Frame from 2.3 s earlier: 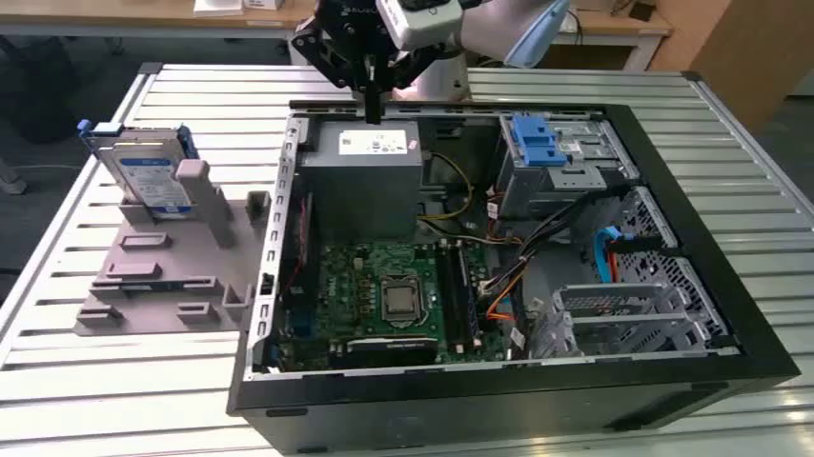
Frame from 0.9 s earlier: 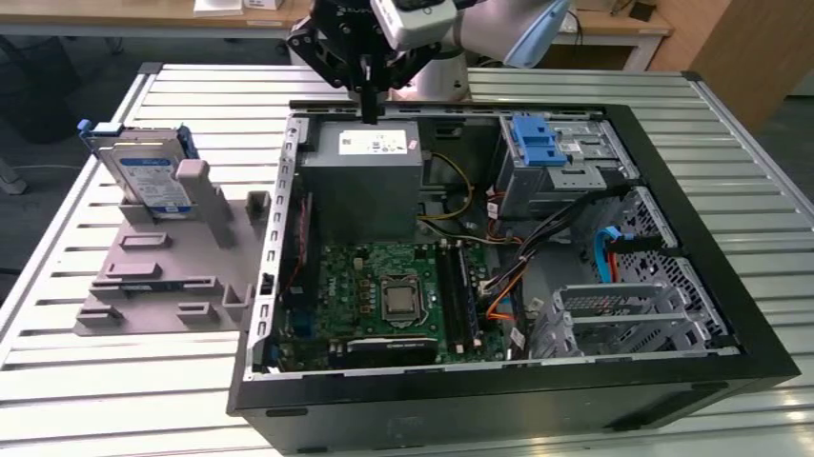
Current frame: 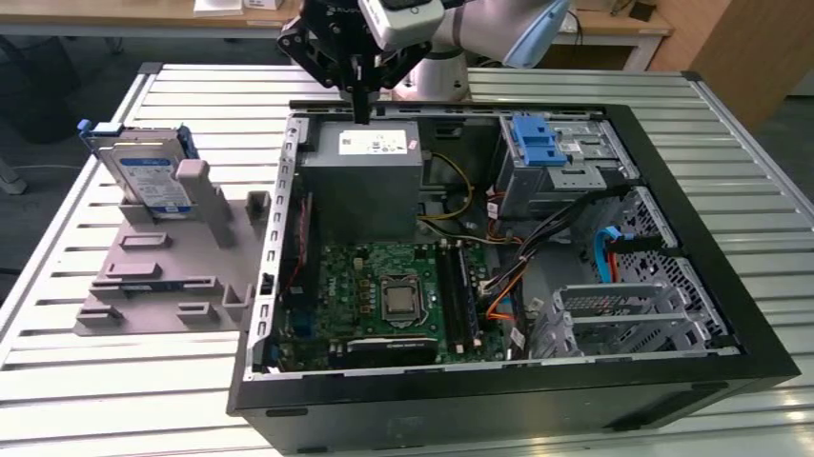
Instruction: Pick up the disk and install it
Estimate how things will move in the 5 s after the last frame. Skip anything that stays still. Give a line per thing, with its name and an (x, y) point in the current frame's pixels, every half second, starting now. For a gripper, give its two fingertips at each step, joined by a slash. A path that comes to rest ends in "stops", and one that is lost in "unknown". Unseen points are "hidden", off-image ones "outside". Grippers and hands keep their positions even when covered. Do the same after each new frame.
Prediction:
gripper: (366, 120)/(366, 120) (362, 120)/(362, 120) (359, 120)/(358, 120) (354, 120)/(354, 120) (349, 119)/(348, 119) (346, 118)/(345, 118) (342, 118)/(341, 118) (338, 118)/(337, 118) (334, 118)/(333, 118) (330, 117)/(329, 117) (325, 117)/(325, 117)

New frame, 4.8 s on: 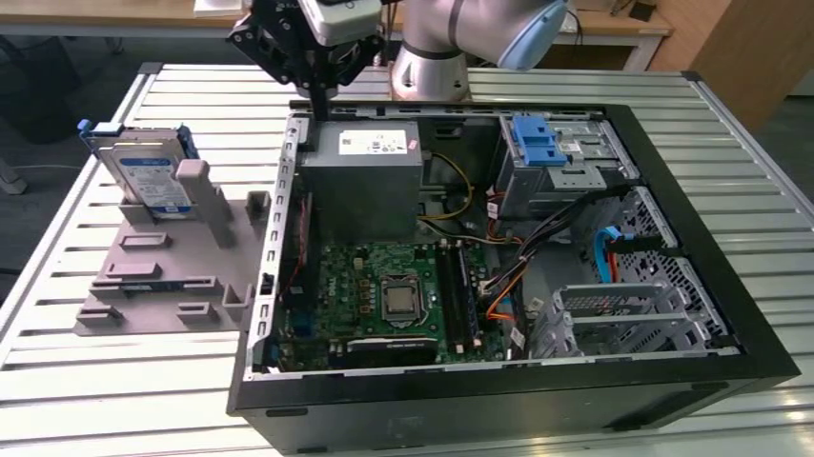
gripper: (327, 117)/(327, 117) (322, 117)/(321, 117) (317, 117)/(316, 117) (312, 116)/(311, 116) (307, 116)/(307, 116) (302, 115)/(301, 115) (295, 114)/(294, 114) (290, 112)/(290, 112) (288, 112)/(287, 112) (276, 109)/(275, 109) (257, 105)/(256, 105)

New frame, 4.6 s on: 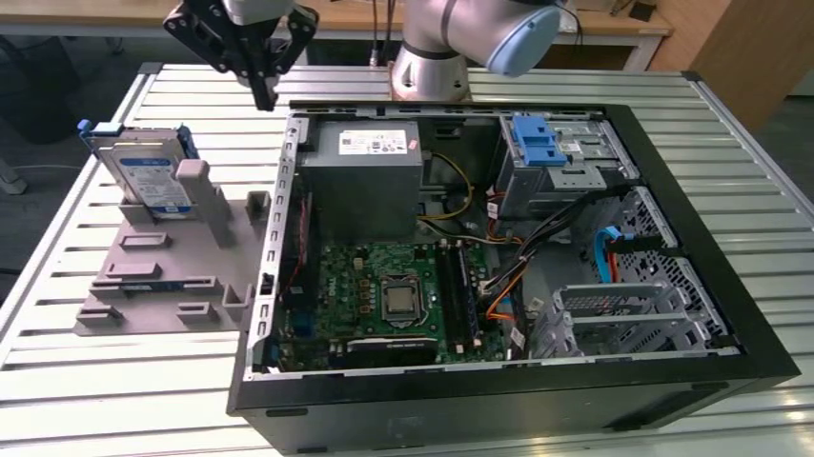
gripper: (272, 108)/(271, 108) (254, 104)/(253, 104) (236, 99)/(236, 99) (233, 97)/(232, 97) (232, 97)/(232, 97) (225, 96)/(224, 96) (211, 94)/(210, 94) (199, 92)/(199, 92) (183, 92)/(182, 92) (164, 92)/(164, 92) (146, 93)/(146, 93)

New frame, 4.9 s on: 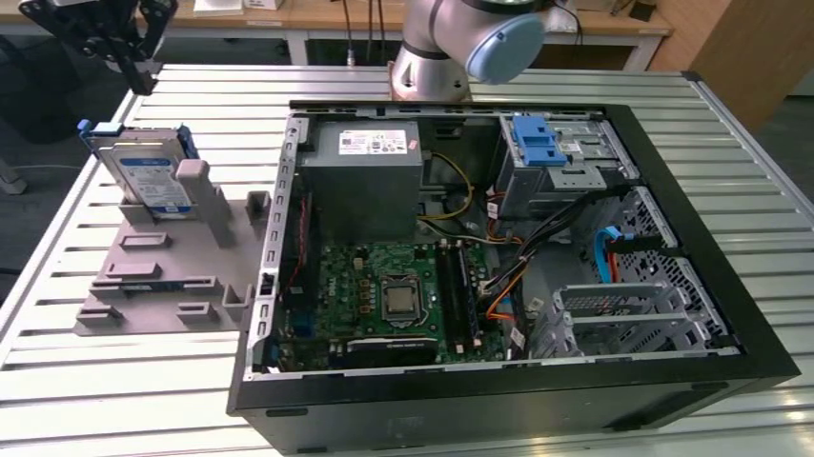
gripper: (150, 93)/(149, 93) (133, 93)/(132, 93) (116, 93)/(116, 93) (103, 92)/(102, 92) (91, 92)/(90, 92) stops

